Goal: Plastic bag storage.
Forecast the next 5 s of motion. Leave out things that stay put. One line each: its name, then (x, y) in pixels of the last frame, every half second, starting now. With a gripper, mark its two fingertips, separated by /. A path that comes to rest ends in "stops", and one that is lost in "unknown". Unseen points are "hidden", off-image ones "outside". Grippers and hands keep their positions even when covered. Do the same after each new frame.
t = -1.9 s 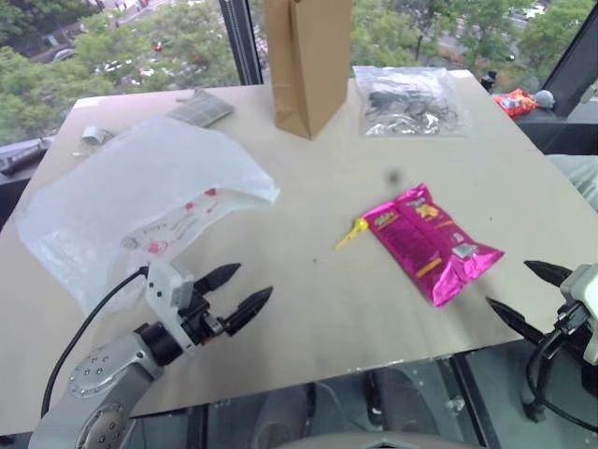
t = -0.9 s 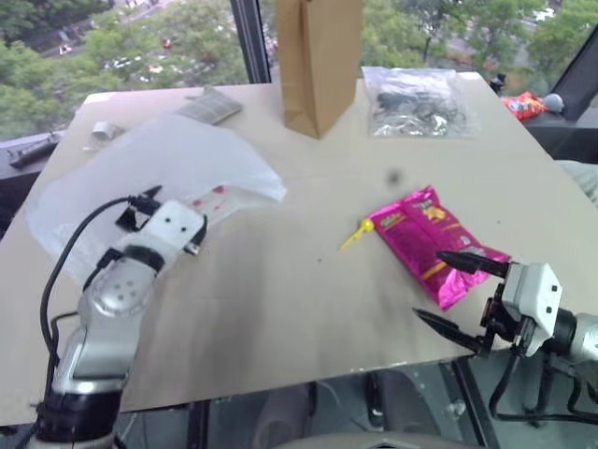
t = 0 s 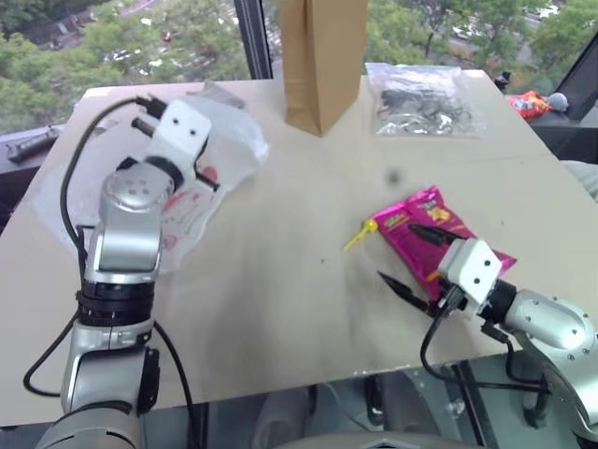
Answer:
white plastic bag: (149, 181) (149, 198) (153, 197) (148, 193) (160, 182) (171, 179) stops
yellow lollipop: (363, 233) (357, 233) (357, 232) (358, 232) (355, 231) (357, 231) (356, 234) (352, 241) (354, 241) (363, 234) (365, 234)
left gripper: (185, 132)/(196, 140) (189, 147)/(225, 161) (172, 191)/(209, 215) (185, 191)/(196, 198) (177, 141)/(187, 146) (176, 125)/(184, 130) (180, 131)/(188, 136) (184, 135)/(192, 140) (188, 136)/(196, 141) stops
right gripper: (377, 271)/(406, 225) (375, 257)/(405, 214) (368, 266)/(394, 217) (366, 267)/(394, 215) (355, 244)/(386, 208) (344, 230)/(372, 206) (351, 234)/(369, 216) (341, 241)/(353, 223) (331, 243)/(359, 216) (347, 240)/(374, 210) (345, 241)/(369, 212)

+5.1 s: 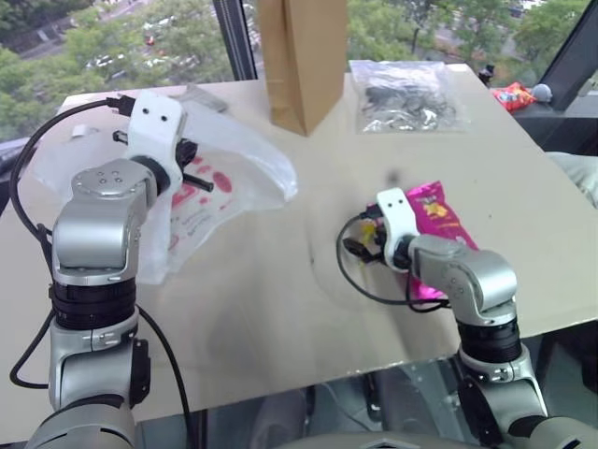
white plastic bag: (169, 182) (169, 182) (192, 180) (224, 175) (258, 175) (264, 180) (269, 178) (282, 174) (290, 173) (298, 172) (298, 171)
yellow lollipop: (365, 235) (360, 231) (310, 197) (311, 171) (334, 184) (292, 187) (283, 212) (288, 224) (294, 225) (299, 225) hidden
pink snack packet: (431, 240) (429, 240) (426, 239) (429, 240) (428, 240) (428, 239) (430, 241) (431, 241) (429, 240) (427, 239) (405, 238)
left gripper: (189, 141)/(197, 146) (191, 139)/(199, 144) (222, 127)/(229, 132) (230, 123)/(237, 126) (274, 134)/(280, 139) (292, 146)/(298, 150) (282, 149)/(288, 153) (285, 143)/(291, 147) (294, 139)/(299, 143) (302, 135)/(307, 139) (301, 132)/(306, 137)
right gripper: (343, 241)/(366, 212) (355, 230)/(361, 225) (307, 201)/(313, 195) (309, 173)/(315, 167) (329, 188)/(334, 182) (286, 191)/(292, 185) (288, 179)/(315, 156) (335, 200)/(360, 177) (387, 225)/(402, 216) (438, 251)/(444, 255) (420, 250)/(425, 250)

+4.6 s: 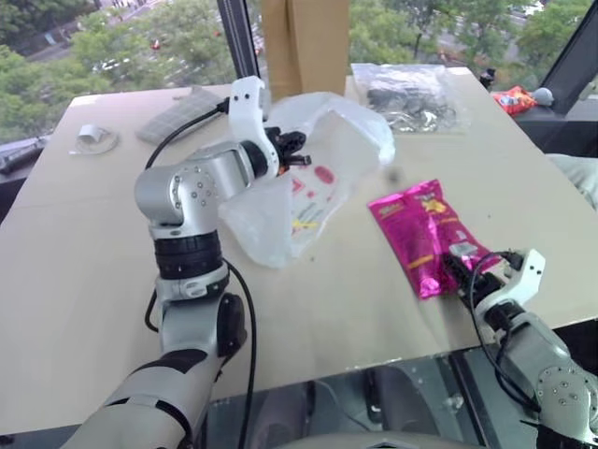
white plastic bag: (297, 171) (299, 171) (300, 170) (294, 176) (290, 182) (287, 182) (281, 185) (277, 189) (279, 177) (287, 163) (329, 109)
pink snack packet: (428, 238) (399, 238) (370, 239) (336, 194) (293, 182) (301, 188) (299, 198) (292, 199) (293, 190) (301, 181) (339, 147)
left gripper: (300, 133)/(306, 138) (301, 132)/(306, 137) (302, 131)/(307, 136) (324, 142)/(330, 146) (327, 137)/(332, 142) (309, 144)/(318, 150) (292, 154)/(315, 167) (260, 214)/(269, 233) (244, 222)/(250, 234) (269, 183)/(274, 190) (241, 45)/(246, 48)
right gripper: (442, 254)/(448, 255) (415, 249)/(420, 248) (388, 244)/(392, 241) (343, 193)/(348, 189) (301, 185)/(311, 178) (303, 192)/(333, 170) (343, 204)/(371, 176) (380, 191)/(392, 181) (395, 171)/(401, 166) (403, 152)/(409, 147) (471, 49)/(477, 46)

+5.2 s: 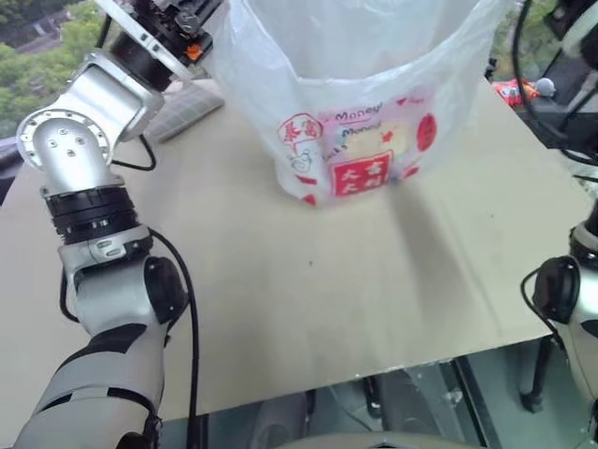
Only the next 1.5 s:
white plastic bag: (357, 86) (379, 201) (374, 216) (376, 203)
pink snack packet: (364, 145) (382, 217) (379, 223) (384, 211)
left gripper: (227, 0)/(233, 0) (305, 174)/(308, 177) (317, 206)/(319, 209) (273, 219)/(296, 239)
right gripper: (514, 0)/(521, 0) (477, 204)/(482, 199) (434, 240)/(442, 233) (441, 253)/(475, 233)

